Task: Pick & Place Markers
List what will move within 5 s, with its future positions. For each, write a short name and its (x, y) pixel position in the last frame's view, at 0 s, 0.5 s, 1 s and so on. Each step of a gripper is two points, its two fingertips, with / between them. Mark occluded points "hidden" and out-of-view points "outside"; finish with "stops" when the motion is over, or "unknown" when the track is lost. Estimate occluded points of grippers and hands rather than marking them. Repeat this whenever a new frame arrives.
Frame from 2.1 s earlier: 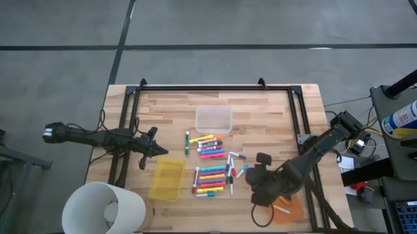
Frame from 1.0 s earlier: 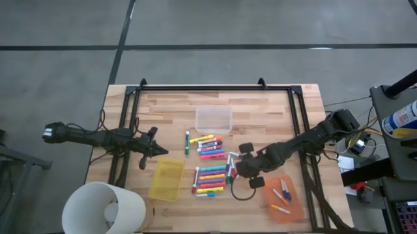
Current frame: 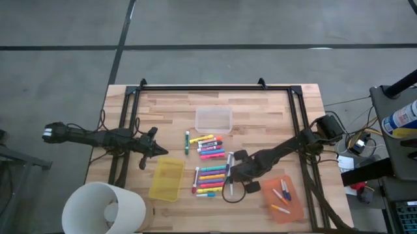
white marker with light blue cap: hidden hidden (258, 174) (273, 182) (285, 193) (289, 196) hidden hidden (275, 198) (274, 201) (274, 201)
robot's right gripper: (240, 175)/(239, 174) (241, 175)/(241, 174) (252, 175)/(252, 174) (272, 182)/(273, 182) (287, 193)/(287, 193) (286, 196)/(286, 196) (282, 198)/(283, 197) (282, 196)/(283, 193) (280, 192)/(284, 186) (258, 177)/(260, 171) (243, 153)/(246, 147)

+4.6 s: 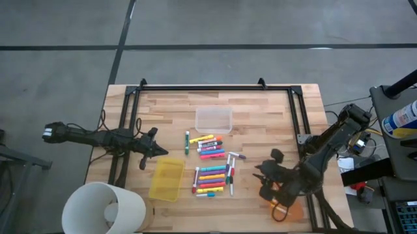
white marker with purple cap: (237, 155) (237, 155) (237, 155) (237, 155) (237, 155) (239, 155) (244, 157) (248, 159) (251, 161) hidden hidden
robot's right gripper: (253, 173)/(255, 167) (243, 150)/(246, 145) (239, 150)/(241, 146) (236, 152)/(237, 150) (236, 156)/(238, 152) (236, 157)/(238, 153) (237, 156)/(237, 155) (241, 152)/(241, 151) (257, 173)/(257, 172) (283, 202)/(283, 202) (286, 197)/(287, 196)

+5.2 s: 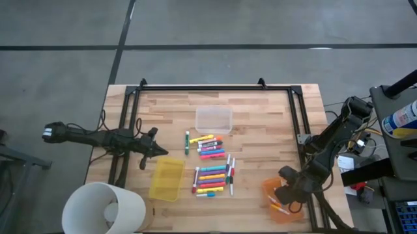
white marker with red cap: (233, 167) (233, 167) (233, 167) (233, 167) (233, 167) hidden hidden (249, 176) (249, 176) (250, 176) (254, 175)
robot's right gripper: (285, 197)/(288, 195) (281, 209)/(285, 205) (265, 199)/(267, 195) (243, 163)/(245, 159) (236, 159)/(239, 156) (233, 165)/(238, 161) (233, 163)/(239, 158) (233, 163)/(236, 160) (242, 168)/(245, 165) (246, 174)/(250, 172) (248, 175)/(251, 172)

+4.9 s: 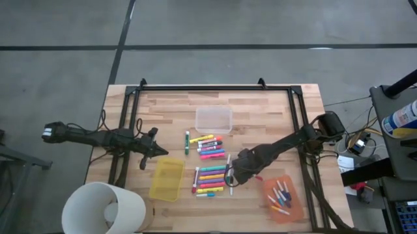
white marker with red cap: (254, 175) (251, 175) hidden hidden hidden hidden hidden hidden hidden (287, 191) (287, 191)
robot's right gripper: (248, 175)/(251, 172) (247, 171)/(247, 171) (256, 160)/(257, 160) (276, 177)/(277, 176) (285, 188)/(286, 187) (286, 188)/(287, 187) (284, 187)/(289, 185) (280, 183)/(285, 180) (251, 176)/(253, 171) (236, 176)/(238, 171) (231, 180)/(234, 178)

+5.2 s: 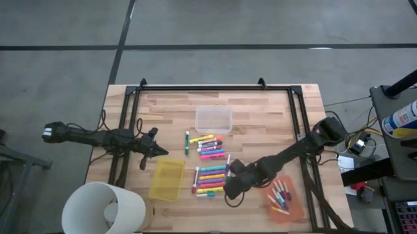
robot's right gripper: (230, 185)/(233, 182) (229, 186)/(232, 184) (233, 186)/(236, 184) (247, 176)/(248, 176) (262, 175)/(263, 175) (282, 187)/(283, 187) (282, 191)/(283, 191) (282, 194)/(283, 194) (281, 193)/(285, 192) (282, 191)/(290, 188) (280, 191)/(288, 187)

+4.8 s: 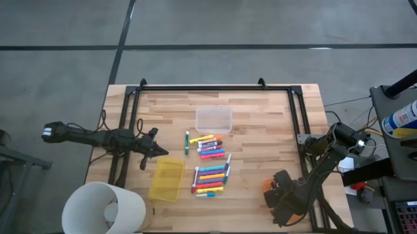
pink marker: (212, 155) (212, 155) (212, 155) (212, 155) (212, 155) (212, 155) (212, 155) (212, 155) (212, 155) (189, 158) (183, 159)
robot's right gripper: (280, 191)/(288, 187) (280, 191)/(288, 187) (274, 187)/(281, 184) (252, 178)/(258, 173) (238, 170)/(237, 163) (230, 159)/(228, 154) (229, 158)/(226, 154) (229, 160)/(226, 156) (229, 159)/(226, 156) (229, 161)/(227, 159) (231, 163)/(230, 161)

